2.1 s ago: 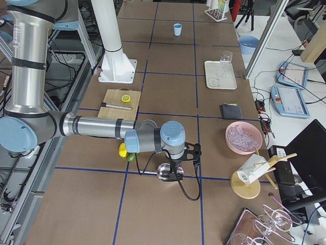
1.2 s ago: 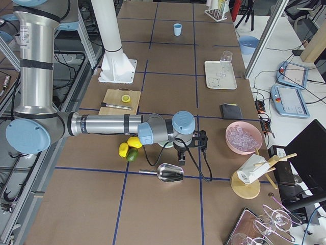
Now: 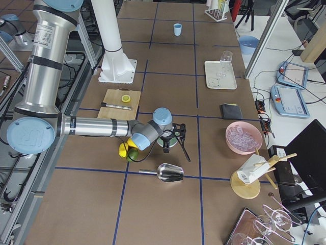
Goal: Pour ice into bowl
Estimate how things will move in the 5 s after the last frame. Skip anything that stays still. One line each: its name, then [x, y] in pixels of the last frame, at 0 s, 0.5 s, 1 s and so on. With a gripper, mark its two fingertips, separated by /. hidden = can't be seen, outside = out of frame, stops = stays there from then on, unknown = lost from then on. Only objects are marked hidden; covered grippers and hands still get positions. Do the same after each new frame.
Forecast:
light green bowl: [167, 140] [169, 130] [170, 121] [172, 112] [173, 96] [174, 80] [176, 69] [178, 64] [181, 59] stops
robot's left gripper: outside outside outside outside outside outside outside/[183, 2] [183, 6]/[182, 9] [181, 9]/[180, 12] [179, 10]/[178, 15] [175, 14]/[174, 19]
robot's right gripper: [169, 135]/[168, 149] [166, 140]/[165, 152] [166, 143]/[166, 145] [172, 123]/[172, 124] [184, 95]/[184, 96] [179, 78]/[179, 78] [170, 73]/[170, 74] [174, 67]/[174, 67] [178, 64]/[177, 64] [178, 61]/[176, 65] [180, 54]/[176, 62]

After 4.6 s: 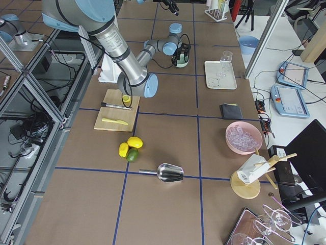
robot's left gripper: [179, 10]/[178, 15] [173, 16]/[173, 20] [170, 23]/[170, 28] [171, 26]/[172, 31] [172, 28]/[172, 34] [174, 26]/[175, 32] [176, 27]/[177, 33] [178, 26]/[179, 32] [179, 26]/[180, 32] [181, 26]/[182, 30] [187, 20]/[187, 24]
robot's right gripper: [178, 60]/[176, 65] [181, 53]/[176, 61] [183, 53]/[180, 61] [183, 59]/[182, 68] [184, 63]/[183, 73] [185, 64]/[184, 73] stops

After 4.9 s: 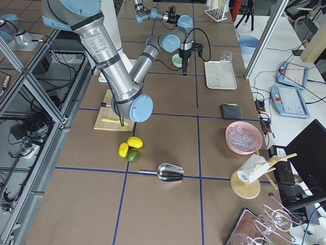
robot's left gripper: [186, 21]/[186, 26] [188, 19]/[187, 24] [191, 23]/[189, 29] [188, 31]/[187, 37] [183, 38]/[181, 44] [181, 41]/[179, 48] [182, 41]/[181, 49] [185, 39]/[183, 48] [187, 38]/[185, 46] [190, 35]/[187, 42] [190, 34]/[188, 40]
robot's right gripper: [185, 66]/[185, 75] [185, 67]/[184, 77] [185, 69]/[184, 79] [185, 70]/[184, 80] [185, 71]/[184, 80] [185, 72]/[184, 82] stops

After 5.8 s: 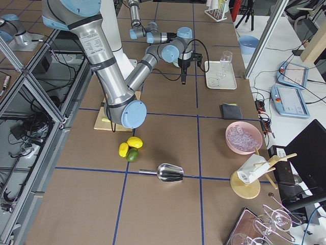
light blue cup: hidden hidden hidden hidden [181, 22] [181, 20] [179, 16] stops
robot's left gripper: [190, 34]/[188, 40] [190, 34]/[189, 39] [190, 34]/[189, 39] [190, 30]/[188, 35] [187, 22]/[185, 27] [183, 11]/[182, 17] [182, 9]/[181, 16] [182, 9]/[180, 17] [182, 12]/[180, 19] stops

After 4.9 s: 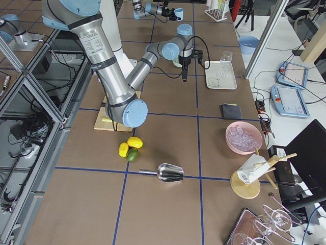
light blue cup: [179, 14] [179, 16] [179, 18] [179, 19] [179, 21] [179, 23] [178, 26] stops
robot's left gripper: [182, 14]/[181, 18] [182, 14]/[182, 18] [182, 15]/[182, 19] [182, 18]/[181, 22] [182, 20]/[181, 24] [182, 22]/[181, 26] [181, 26]/[180, 30] [180, 27]/[179, 31] [180, 27]/[179, 31] [179, 26]/[177, 32] [178, 24]/[176, 30]

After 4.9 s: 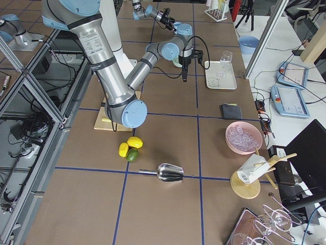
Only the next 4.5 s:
robot's left gripper: [178, 24]/[176, 30] [178, 24]/[176, 30] [177, 24]/[175, 29] [176, 24]/[174, 29] [174, 25]/[172, 30] [173, 26]/[171, 31] [171, 24]/[168, 28] [166, 23]/[162, 26] [161, 22]/[157, 23] [163, 22]/[160, 24]
robot's right gripper: [186, 72]/[185, 81] [186, 72]/[185, 82] [186, 72]/[185, 82] [186, 72]/[185, 81] [186, 73]/[186, 82] [186, 72]/[186, 82] [186, 72]/[186, 82] [186, 72]/[186, 81] [181, 68]/[180, 78] [179, 63]/[178, 72]

